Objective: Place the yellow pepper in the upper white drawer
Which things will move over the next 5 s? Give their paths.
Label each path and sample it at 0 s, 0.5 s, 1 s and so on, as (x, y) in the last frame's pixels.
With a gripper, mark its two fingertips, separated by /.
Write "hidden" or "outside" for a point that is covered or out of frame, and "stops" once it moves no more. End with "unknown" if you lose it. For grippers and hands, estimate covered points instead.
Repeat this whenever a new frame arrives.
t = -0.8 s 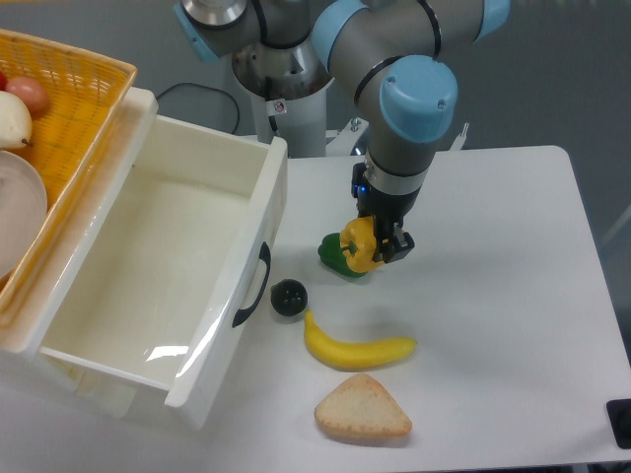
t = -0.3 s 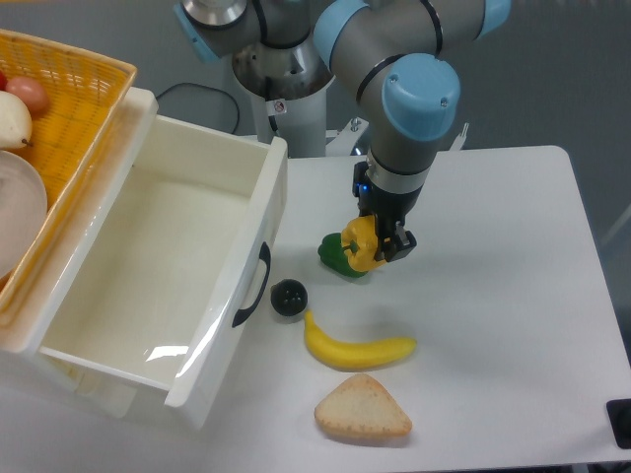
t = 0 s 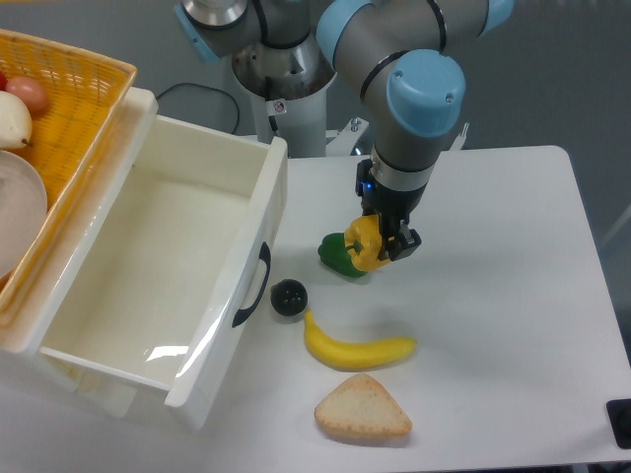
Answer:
yellow pepper: (369, 242) (364, 239) (348, 228) (315, 216) (280, 203) (244, 201) (212, 201) (190, 203) (181, 205) (172, 206) (173, 250)
gripper: (380, 242)/(378, 237) (377, 242)/(374, 237) (359, 229)/(356, 225) (324, 218)/(320, 214) (286, 206)/(283, 202) (255, 202)/(251, 198) (218, 203)/(214, 199) (195, 207)/(192, 204) (189, 210)/(182, 201) (187, 218)/(167, 193) (200, 225)/(161, 177)

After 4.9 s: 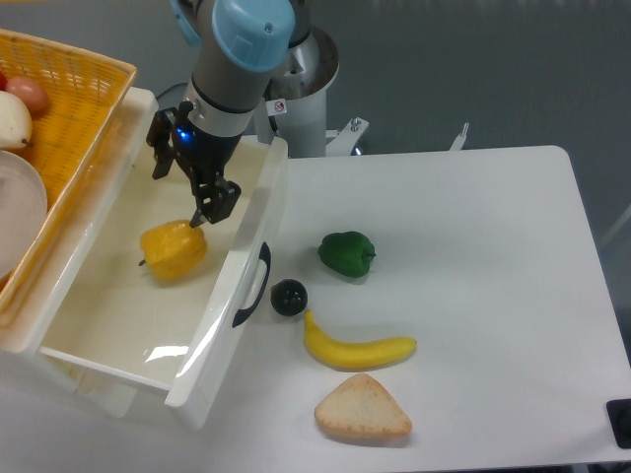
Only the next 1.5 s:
gripper: (199, 225)/(161, 178) (205, 223)/(166, 176) (253, 226)/(209, 181) (329, 224)/(291, 180)

